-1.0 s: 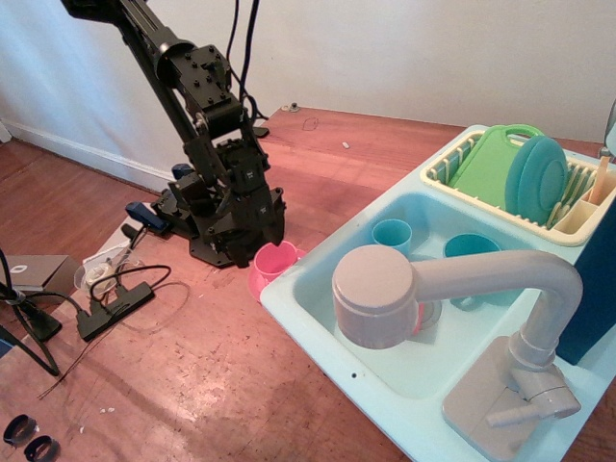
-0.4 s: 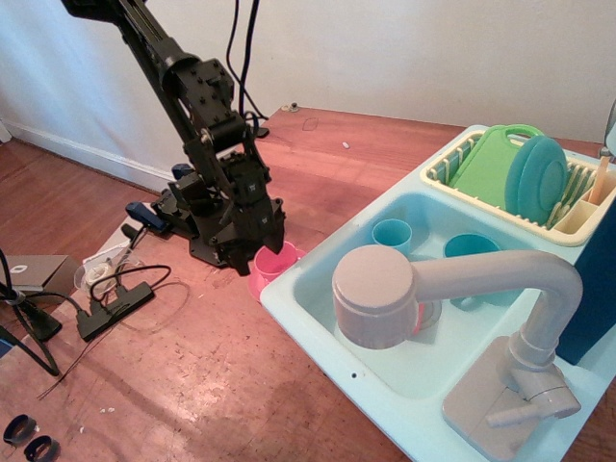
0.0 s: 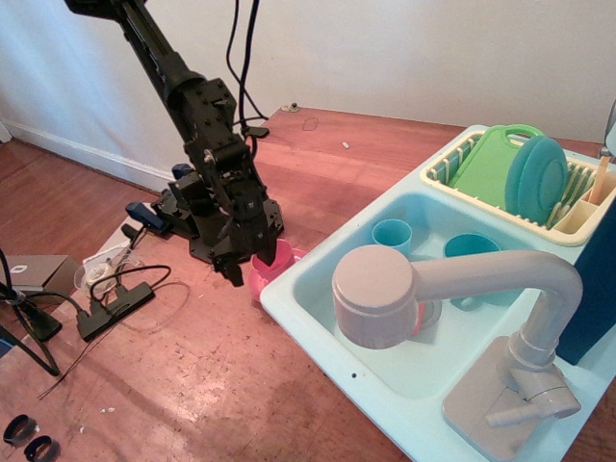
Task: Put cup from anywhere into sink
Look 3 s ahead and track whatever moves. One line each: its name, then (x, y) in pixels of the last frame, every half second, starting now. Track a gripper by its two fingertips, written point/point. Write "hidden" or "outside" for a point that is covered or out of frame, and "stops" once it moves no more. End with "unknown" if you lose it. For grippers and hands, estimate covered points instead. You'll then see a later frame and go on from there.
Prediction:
pink cup: (274, 262) (275, 265) (292, 269) (305, 240) (320, 194) (374, 241) (400, 284)
black robot gripper: (238, 286)/(269, 265) (251, 290)/(274, 269) (271, 287)/(280, 278) (280, 257)/(291, 247) (291, 208)/(304, 195) (344, 253)/(359, 241) (372, 292)/(385, 281)

